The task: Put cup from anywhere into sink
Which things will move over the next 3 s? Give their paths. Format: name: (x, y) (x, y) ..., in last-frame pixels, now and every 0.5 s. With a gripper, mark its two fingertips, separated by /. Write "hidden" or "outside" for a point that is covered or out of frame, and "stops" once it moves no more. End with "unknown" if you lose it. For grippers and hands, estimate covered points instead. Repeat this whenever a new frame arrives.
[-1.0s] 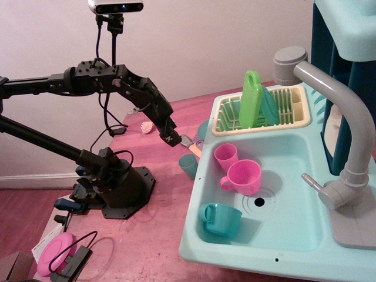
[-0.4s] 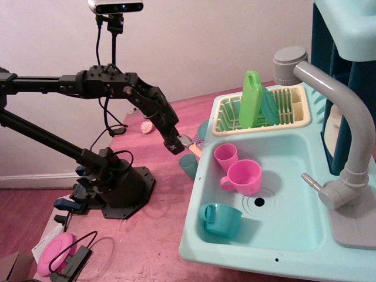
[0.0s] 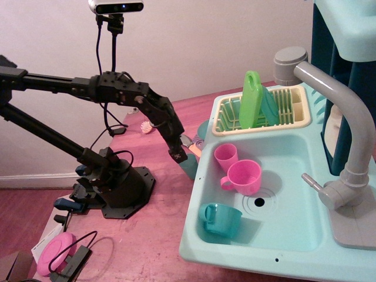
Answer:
teal plastic tumbler: (190, 167) (191, 168) (192, 168) (194, 161) (188, 125) (236, 111) (269, 126)
black robot gripper: (180, 163)/(187, 157) (186, 168)/(193, 162) (189, 164)/(195, 159) (191, 157)/(197, 151) (182, 121)/(187, 116) (228, 105)/(234, 99) (262, 120)/(269, 113)

